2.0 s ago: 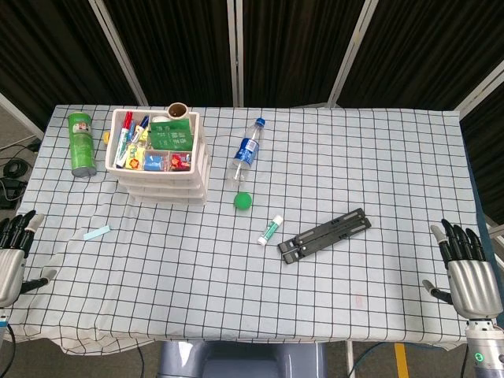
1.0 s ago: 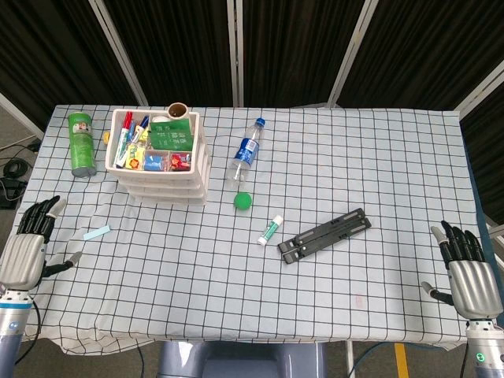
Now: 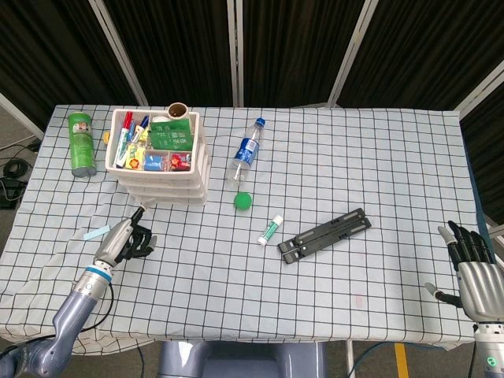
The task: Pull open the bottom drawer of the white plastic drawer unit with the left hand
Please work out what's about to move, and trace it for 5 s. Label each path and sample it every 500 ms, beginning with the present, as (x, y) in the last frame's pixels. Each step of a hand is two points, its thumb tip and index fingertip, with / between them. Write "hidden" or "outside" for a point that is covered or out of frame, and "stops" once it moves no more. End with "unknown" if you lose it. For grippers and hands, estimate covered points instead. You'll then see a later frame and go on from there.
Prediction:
left robot hand: (154, 236)/(154, 199) (156, 228)/(159, 198) (162, 224)/(165, 195) (167, 221)/(168, 192) (173, 220)/(175, 191) (176, 224)/(180, 195) (177, 236)/(184, 207) (171, 228)/(174, 199) (172, 223)/(175, 195) (174, 221)/(177, 193) (177, 220)/(181, 194)

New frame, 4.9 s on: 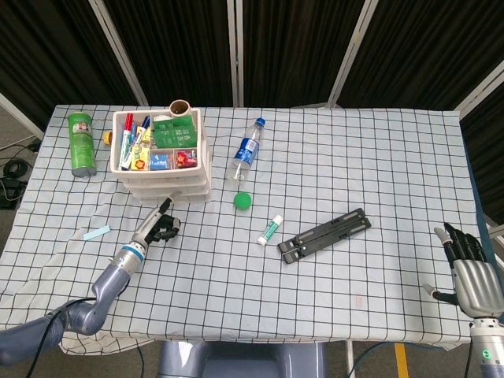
clear plastic drawer: (172, 187) (173, 191) (173, 194) (173, 194) (173, 194) (173, 194) (173, 194) (173, 194) (174, 199) (175, 206) (178, 215)
small dark red bead: hidden hidden hidden hidden hidden hidden hidden hidden hidden (163, 210) (165, 221)
brown candy in clear wrapper: hidden hidden (163, 198) (163, 198) (163, 198) (163, 198) (163, 198) (163, 198) (165, 208) (167, 218) (171, 228)
small beige block: hidden hidden (205, 193) (205, 193) (205, 193) (205, 193) (205, 193) (205, 193) (207, 200) (210, 206) (213, 213)
left robot hand: (176, 220)/(180, 192) (180, 223)/(185, 199) (176, 235)/(184, 213) (157, 240)/(169, 213) (141, 240)/(154, 209) (135, 233)/(146, 202) (139, 230)/(150, 202) (140, 230)/(150, 203) (143, 237)/(154, 214) (146, 242)/(159, 224) (149, 247)/(162, 231)

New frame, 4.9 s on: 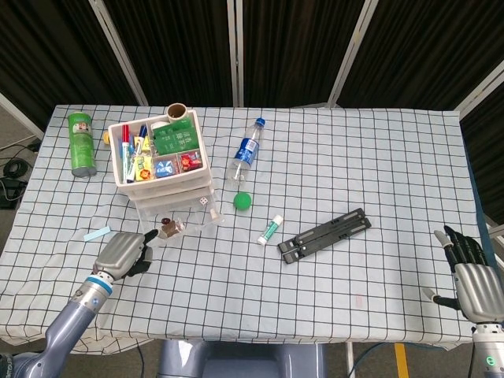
left robot hand: (150, 248)/(163, 233) (146, 244)/(159, 224) (143, 243)/(154, 214) (141, 241)/(153, 203) (145, 232)/(163, 197) (153, 225)/(171, 200) (158, 224)/(173, 202) (162, 225)/(175, 207) (165, 227)/(175, 212) (167, 228)/(175, 216) (166, 227)/(174, 218)
right robot hand: (425, 289)/(436, 232) (425, 289)/(436, 232) (425, 289)/(436, 232) (425, 289)/(436, 232) (426, 289)/(437, 232) (429, 288)/(441, 230) (430, 286)/(444, 229) (434, 284)/(449, 227) (437, 283)/(453, 225) stops

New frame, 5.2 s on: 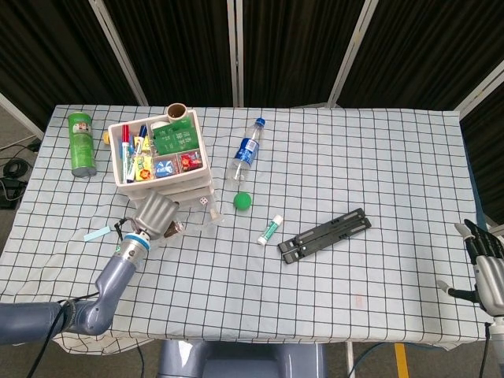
small dark red bead: hidden hidden hidden hidden hidden hidden hidden (134, 220) (97, 224) (102, 225) (117, 223)
left robot hand: (166, 227)/(173, 218) (168, 226)/(175, 219) (169, 226)/(175, 220) (169, 226)/(175, 222) (168, 226)/(174, 221) (168, 224)/(175, 218) (162, 224)/(170, 216) (131, 224)/(137, 216) (94, 228)/(100, 219) (99, 229)/(104, 221) (109, 230)/(111, 215)
right robot hand: (439, 282)/(456, 224) (439, 281)/(457, 224) (439, 281)/(457, 224) (439, 281)/(458, 224) (439, 281)/(458, 224) (439, 281)/(458, 224) (437, 283)/(455, 225) (433, 285)/(448, 228) (428, 288)/(441, 230) (427, 288)/(438, 231) (426, 288)/(437, 231)

